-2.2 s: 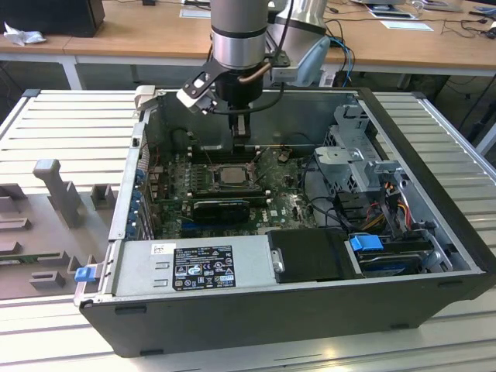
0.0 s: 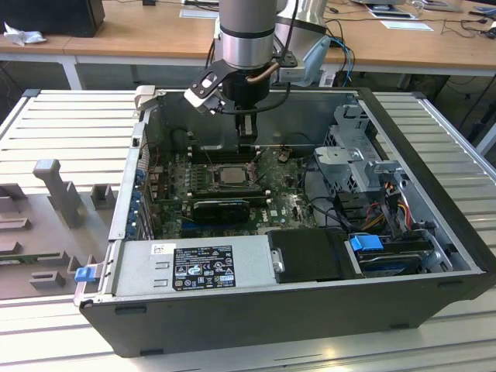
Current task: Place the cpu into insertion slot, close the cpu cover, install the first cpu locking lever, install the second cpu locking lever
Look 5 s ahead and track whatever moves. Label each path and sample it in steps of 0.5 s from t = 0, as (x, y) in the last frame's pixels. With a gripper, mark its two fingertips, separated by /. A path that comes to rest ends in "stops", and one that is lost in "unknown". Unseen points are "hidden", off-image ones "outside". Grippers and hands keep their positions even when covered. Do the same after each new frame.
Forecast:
gripper: (244, 154)/(244, 153) (245, 154)/(245, 153) (246, 154)/(246, 153) (247, 154)/(247, 153) (247, 154)/(247, 153) (248, 154)/(248, 153) (249, 154)/(249, 153) (250, 153)/(250, 153) (254, 150)/(254, 149) (256, 150)/(256, 150) (262, 150)/(262, 150)

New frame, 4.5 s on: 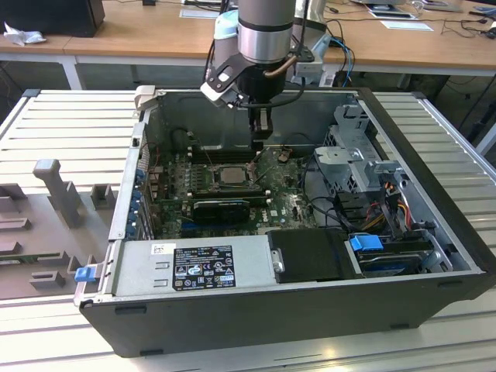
gripper: (256, 150)/(256, 150) (262, 150)/(262, 150) (267, 151)/(267, 150) (269, 154)/(269, 154) (281, 155)/(281, 155) (281, 159)/(281, 159) (277, 159)/(277, 159) (275, 159)/(275, 159) (273, 159)/(273, 159) stops

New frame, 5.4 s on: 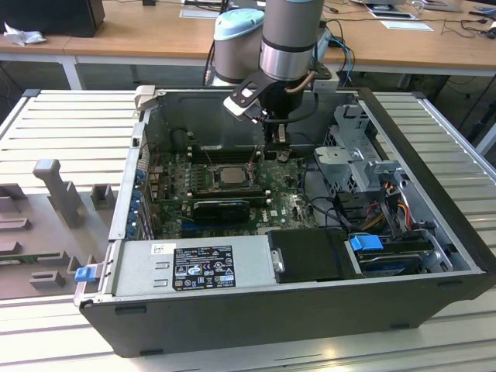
metal cpu cover: (253, 163) (252, 163) (252, 163) (252, 163) (251, 163) (251, 163) (251, 163) (250, 163) (250, 163) (243, 166) (238, 169)
gripper: (269, 159)/(269, 159) (269, 159)/(269, 159) (268, 159)/(268, 159) (268, 159)/(267, 159) (267, 159)/(267, 159) (265, 159)/(265, 159) (264, 159)/(264, 159) (263, 159)/(263, 159) (261, 159)/(261, 159) (259, 159)/(259, 159) (254, 160)/(254, 159)

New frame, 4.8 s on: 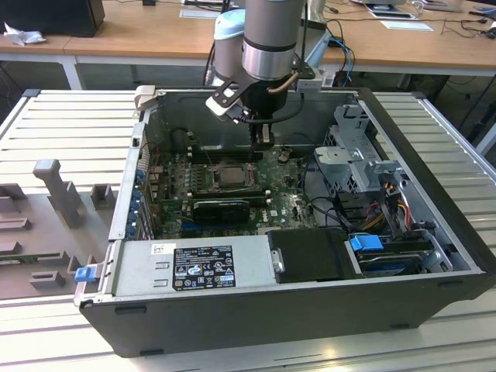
gripper: (256, 160)/(256, 159) (253, 162)/(253, 162) (252, 166)/(252, 166) (241, 168)/(241, 168) (238, 169)/(238, 168) (234, 168)/(234, 168) (231, 168)/(231, 168) (231, 167)/(231, 167) (231, 163)/(231, 163) (231, 161)/(231, 161) (231, 158)/(231, 158)

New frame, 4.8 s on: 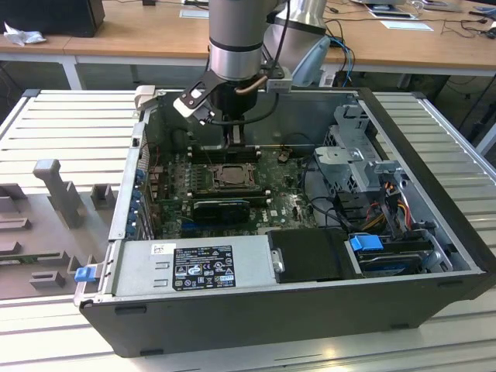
gripper: (231, 160)/(231, 159) (231, 155)/(231, 155) (232, 148)/(232, 147) stops

